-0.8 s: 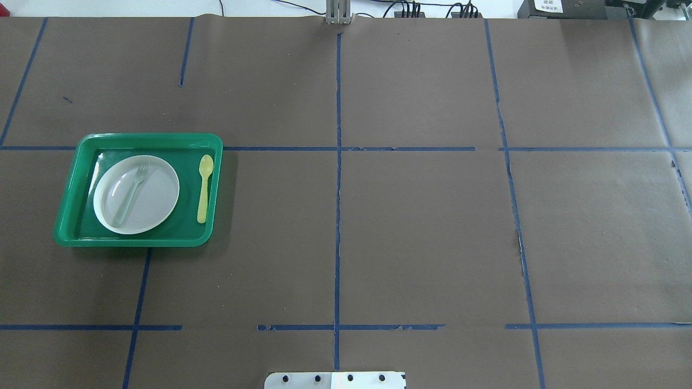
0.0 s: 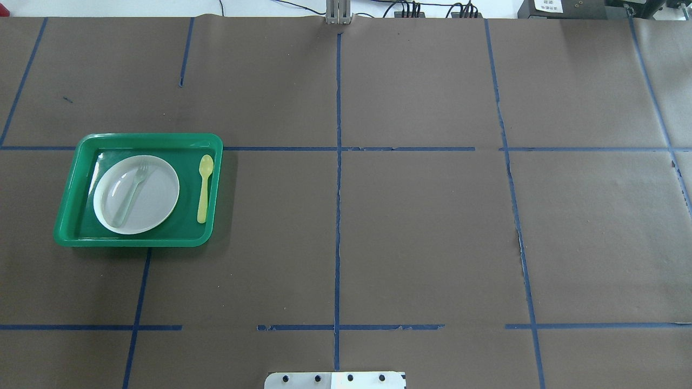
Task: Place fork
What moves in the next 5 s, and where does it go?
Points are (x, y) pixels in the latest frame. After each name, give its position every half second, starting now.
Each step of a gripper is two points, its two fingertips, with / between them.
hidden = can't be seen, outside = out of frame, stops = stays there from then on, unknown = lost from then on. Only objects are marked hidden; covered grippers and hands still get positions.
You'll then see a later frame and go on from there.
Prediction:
pale translucent plastic fork: (132, 194) (132, 194) (132, 194) (132, 194) (132, 194) (132, 194) (132, 194) (132, 194) (132, 194) (125, 193) (107, 188)
robot's left gripper: outside outside (15, 138)/(54, 150) (76, 167)/(112, 178) (98, 186)/(131, 196) (105, 193)/(132, 201) (110, 197)/(133, 204) (114, 200)/(132, 205) (115, 202)/(132, 207) (120, 204)/(129, 206) (120, 205)/(128, 207)

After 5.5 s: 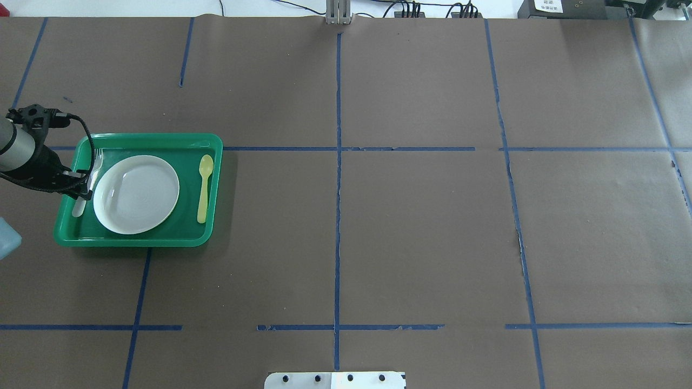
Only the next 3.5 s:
robot's left gripper: (80, 196)/(90, 196) (73, 197)/(82, 197) (66, 195)/(91, 196) (32, 172)/(75, 172) outside outside outside outside

